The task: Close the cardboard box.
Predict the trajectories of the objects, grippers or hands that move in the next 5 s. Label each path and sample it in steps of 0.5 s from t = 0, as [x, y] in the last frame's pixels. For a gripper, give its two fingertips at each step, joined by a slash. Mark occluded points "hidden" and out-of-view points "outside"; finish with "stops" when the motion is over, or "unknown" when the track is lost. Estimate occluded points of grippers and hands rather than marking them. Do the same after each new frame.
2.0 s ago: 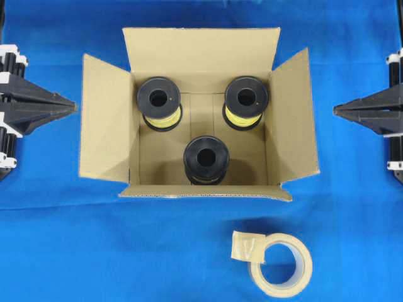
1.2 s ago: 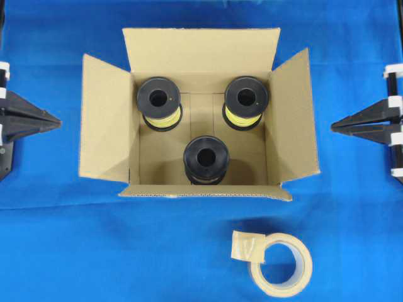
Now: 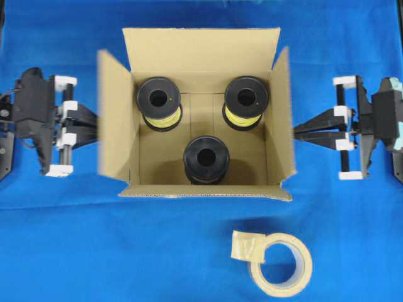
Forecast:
cardboard box: [201, 118] [203, 116] [203, 116] [203, 116] [203, 115] [203, 112] [203, 109] [203, 108] stops
robot's left gripper: [113, 133]/[113, 136] [146, 129]/[146, 132] [170, 136]/[170, 138] [183, 128]/[183, 130] [226, 80]/[227, 82] [232, 74]/[233, 76] [231, 74]/[232, 77] [229, 75]/[230, 78] stops
robot's right gripper: [291, 138]/[291, 132] [253, 136]/[253, 130] [236, 138]/[236, 133] [236, 138]/[236, 133] [236, 138]/[236, 133] [235, 137]/[235, 132] [235, 135]/[236, 130] [263, 174]/[261, 167] [290, 252]/[287, 246] [282, 251]/[279, 245] [266, 190]/[265, 185]

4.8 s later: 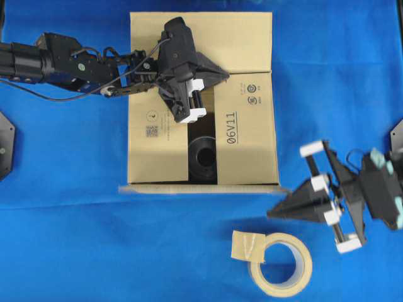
cardboard box: [203, 106] [203, 105] [203, 105] [203, 106] [203, 106] [203, 106] [203, 105] [203, 106] [203, 115] [203, 127] [203, 131]
robot's left gripper: [228, 76]/[228, 79] [228, 76]/[228, 79] [228, 77]/[229, 80] [227, 84]/[227, 86] [211, 24]/[212, 27] outside outside [204, 1]/[205, 3] [211, 28]/[212, 31] [199, 81]/[199, 84] [188, 112]/[189, 115]
robot's right gripper: [273, 220]/[271, 214] [260, 162]/[260, 156] [255, 158]/[254, 153] [253, 158]/[253, 153] stops

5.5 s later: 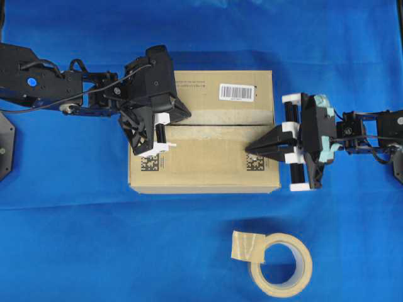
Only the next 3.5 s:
robot's left gripper: [187, 118]/[187, 121] [187, 119]/[187, 121] [187, 120]/[187, 123] [185, 124]/[186, 127] [157, 123]/[157, 126] [138, 124]/[138, 127] [139, 125]/[139, 128] [143, 126]/[143, 129]
robot's right gripper: [249, 151]/[249, 146] [252, 133]/[252, 128] [254, 127]/[255, 122] stops

